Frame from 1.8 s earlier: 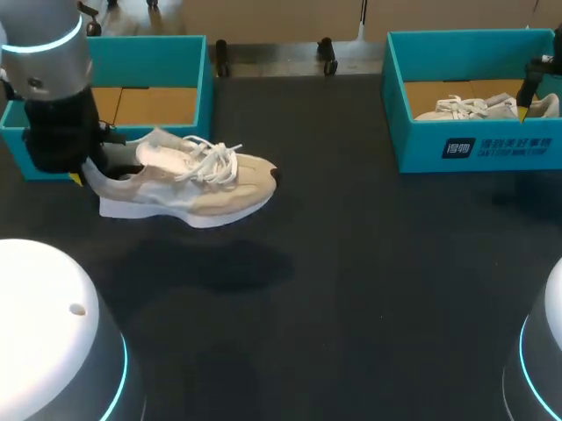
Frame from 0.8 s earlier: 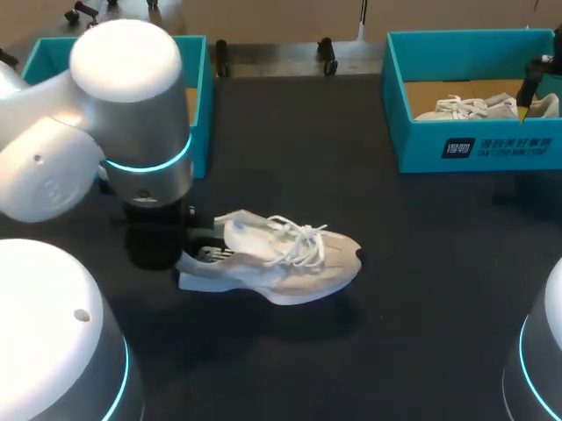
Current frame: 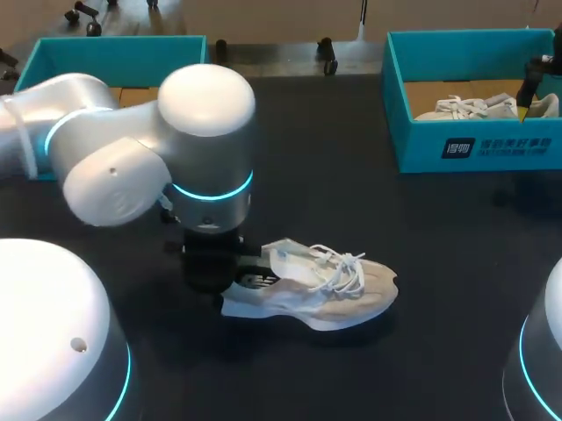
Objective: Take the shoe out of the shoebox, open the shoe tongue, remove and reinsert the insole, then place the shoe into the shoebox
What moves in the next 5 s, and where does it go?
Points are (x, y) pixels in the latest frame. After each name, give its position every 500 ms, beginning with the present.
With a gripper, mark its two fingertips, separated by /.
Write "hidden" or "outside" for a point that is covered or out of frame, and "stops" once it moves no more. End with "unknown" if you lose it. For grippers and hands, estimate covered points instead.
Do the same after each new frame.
beige and white sneaker: (308, 287) (324, 298) (327, 297) stops
black insole with white logo: (299, 290) (316, 301) (320, 300) stops
robot's left gripper: (219, 282)/(209, 282) (237, 292)/(227, 292) (250, 294)/(241, 293) (265, 289)/(237, 289) (275, 262)/(224, 272) (237, 242)/(186, 265) (221, 246)/(173, 276) (180, 238)/(146, 281) (171, 252)/(148, 297) (168, 251)/(145, 293) (149, 259)/(125, 301)

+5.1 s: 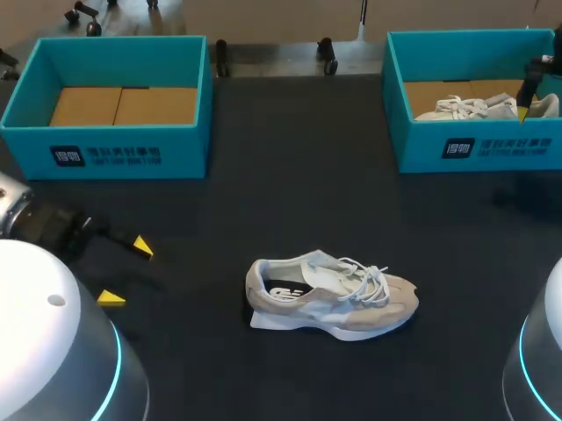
robot's left gripper: (150, 259)/(125, 300) (136, 256)/(121, 296) (135, 258)/(120, 297) (158, 262)/(146, 301) (182, 274)/(175, 313) (187, 275)/(181, 315) (213, 275)/(209, 315) (224, 275)/(222, 314) (239, 273)/(238, 313) (251, 273)/(248, 312) (258, 273)/(256, 312)

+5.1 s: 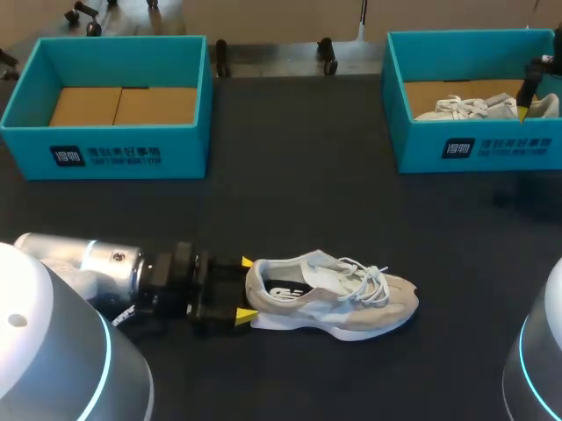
robot's left gripper: (260, 273)/(257, 312) (267, 277)/(264, 316) (272, 276)/(270, 315) (276, 276)/(274, 315) (280, 277)/(278, 316) stops
robot's right gripper: (522, 122)/outside (522, 122)/outside (522, 122)/outside (522, 122)/outside (522, 122)/outside (522, 122)/outside (522, 122)/outside (522, 122)/outside (522, 122)/outside (498, 130)/(549, 140) (464, 156)/(515, 168)

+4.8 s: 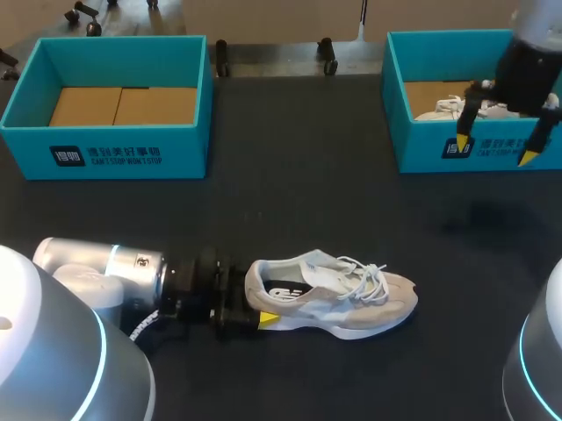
robot's right gripper: (463, 151)/(514, 163) (459, 153)/(510, 165) (385, 202)/(440, 208) (375, 203)/(430, 207) (322, 235)/(376, 234) (286, 247)/(339, 244) (291, 258)/(341, 251) (292, 273)/(340, 264) (295, 280)/(341, 269) (303, 278)/(348, 268) (314, 277)/(360, 269)

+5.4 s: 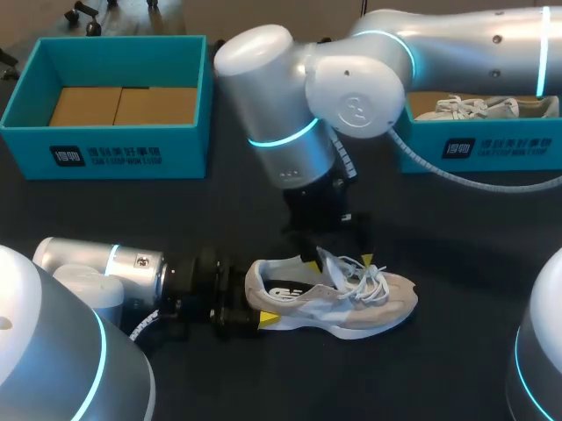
robot's right gripper: (324, 271)/(365, 266) (336, 269)/(359, 268) (343, 265)/(345, 265) (357, 268)/(359, 268) (381, 271)/(382, 271) (398, 283)/(399, 283) (394, 287)/(402, 289) (380, 273)/(422, 285) (361, 250)/(398, 252) (334, 241)/(335, 240) (315, 244)/(315, 244)

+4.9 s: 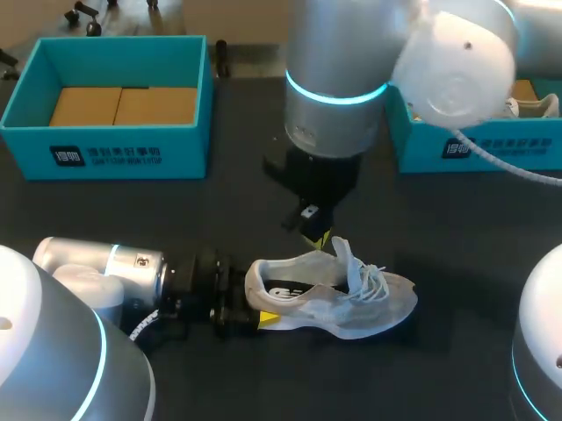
robot's right gripper: (316, 246)/(316, 246) (300, 263)/(300, 263) (298, 263)/(298, 263) (298, 271)/(298, 271) (300, 281)/(300, 281) (316, 289)/(316, 289) (327, 288)/(327, 287) (326, 299)/(330, 284) (326, 309)/(330, 297) (323, 309)/(324, 307) (326, 305)/(327, 303)

